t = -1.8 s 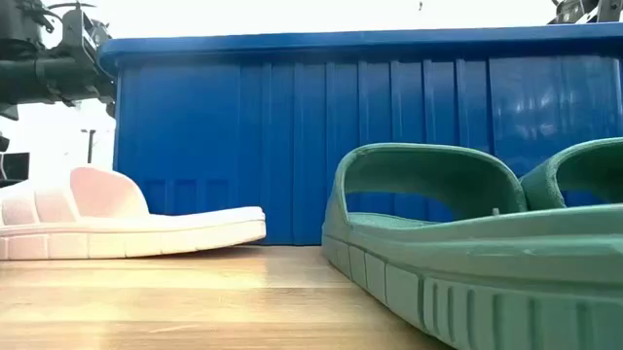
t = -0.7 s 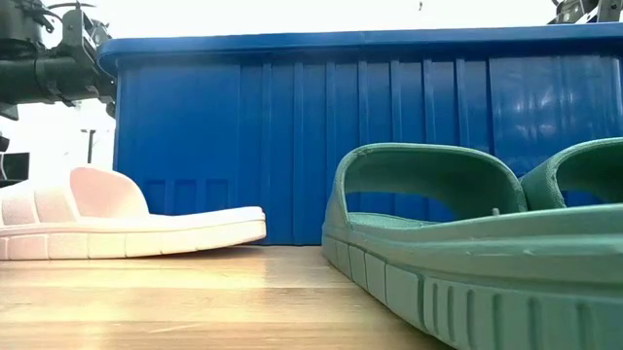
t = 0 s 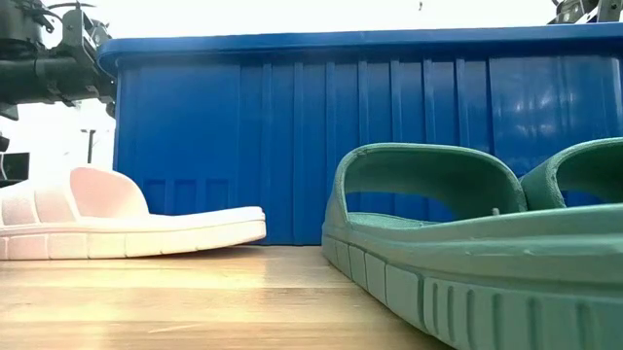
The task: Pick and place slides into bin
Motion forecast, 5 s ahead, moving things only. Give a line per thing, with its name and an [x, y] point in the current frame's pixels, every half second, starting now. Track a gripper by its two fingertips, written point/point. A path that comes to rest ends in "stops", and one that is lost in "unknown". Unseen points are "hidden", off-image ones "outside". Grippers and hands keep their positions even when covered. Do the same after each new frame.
left gripper: [175, 73]/[170, 107] [175, 73]/[170, 107] [175, 73]/[170, 107] [175, 73]/[170, 107] [175, 70]/[170, 105] [167, 50]/[165, 85] [149, 16]/[155, 51] [139, 7]/[150, 38] [135, 0]/[148, 28] [153, 0]/[155, 32] [172, 0]/[162, 35]
right gripper: outside outside outside outside outside [492, 16]/[503, 37] [492, 0]/[506, 5] outside outside outside outside

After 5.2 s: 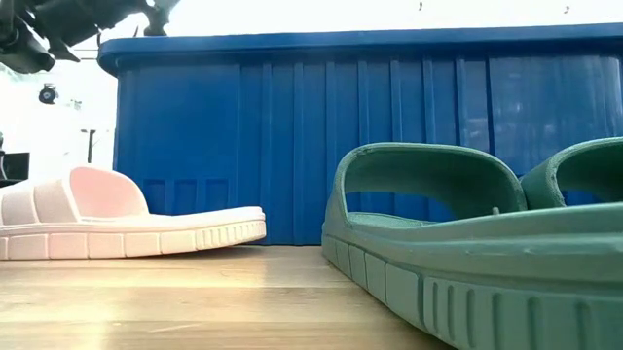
left gripper: [179, 0]/[165, 37] [185, 0]/[171, 38] [192, 0]/[177, 40] [200, 0]/[184, 41] [215, 1]/[200, 44] [219, 0]/[203, 44] stops
right gripper: outside outside outside outside outside outside outside outside [425, 46]/[420, 28] [425, 21]/[425, 4] outside

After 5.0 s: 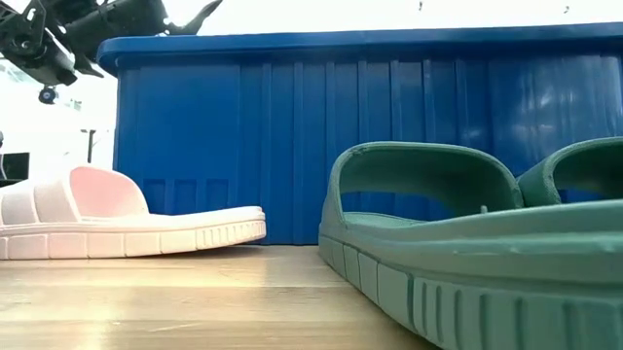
black slide sandal: hidden [540, 17] hidden hidden hidden hidden [430, 25] hidden hidden hidden hidden
left gripper: [221, 1]/[204, 44] [219, 0]/[202, 44] [219, 0]/[202, 44] [216, 0]/[201, 43] [203, 0]/[191, 39] [186, 0]/[181, 36] [181, 0]/[174, 35] [193, 0]/[180, 30] stops
right gripper: outside outside outside outside outside outside [426, 34]/[421, 29] [433, 77]/[425, 72] [433, 111]/[423, 106] [433, 141]/[423, 136] [433, 162]/[423, 157]

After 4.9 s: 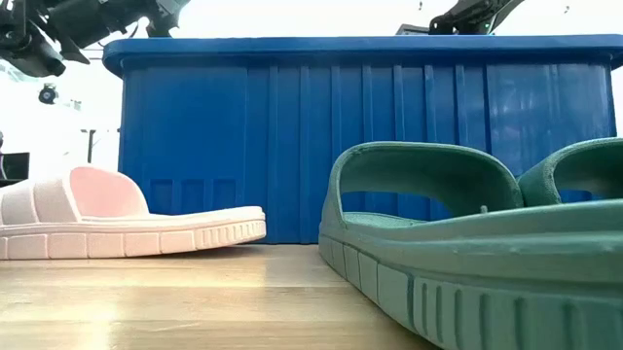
left gripper: [190, 0]/[179, 29] [190, 0]/[179, 29] [191, 0]/[179, 29] [192, 0]/[180, 30] [192, 0]/[180, 30] [192, 0]/[180, 30] [193, 0]/[181, 31] [197, 0]/[183, 33] [202, 0]/[187, 36] [210, 2]/[196, 42] [217, 10]/[206, 46]
right gripper: [433, 160]/[423, 156] [433, 170]/[423, 165] [438, 175]/[414, 170] [446, 175]/[406, 170] [449, 170]/[404, 165] [453, 138]/[404, 133] [452, 73]/[403, 70] [449, 13]/[401, 17] outside outside outside

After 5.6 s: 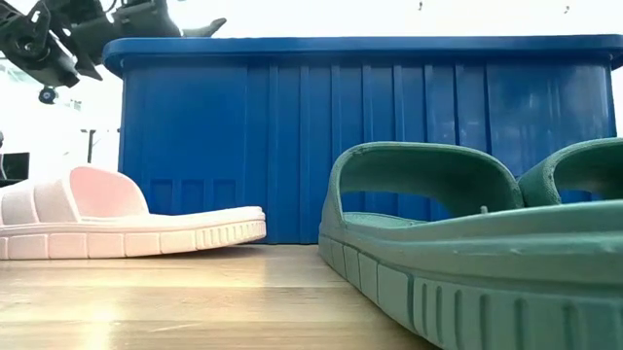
black slide sandal: hidden hidden hidden hidden [619, 23] [563, 18] [492, 11] [421, 4] [394, 12] [408, 28] hidden
left gripper: [226, 20]/[219, 51] [229, 4]/[234, 33] [232, 8]/[235, 37] stops
right gripper: outside outside outside outside outside outside outside outside outside [404, 34]/[394, 29] [396, 88]/[386, 84]

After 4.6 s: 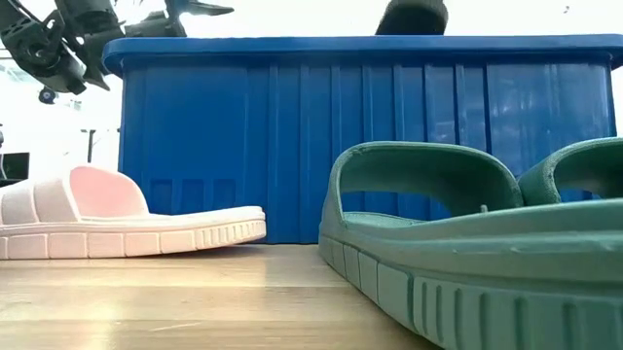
right gripper: [404, 34]/[394, 29] [394, 102]/[385, 97] [391, 140]/[381, 135] [389, 166]/[380, 162] [389, 171]/[380, 166] [390, 173]/[379, 168] [395, 175]/[374, 170] [399, 175]/[370, 170] [397, 170]/[363, 165] stops

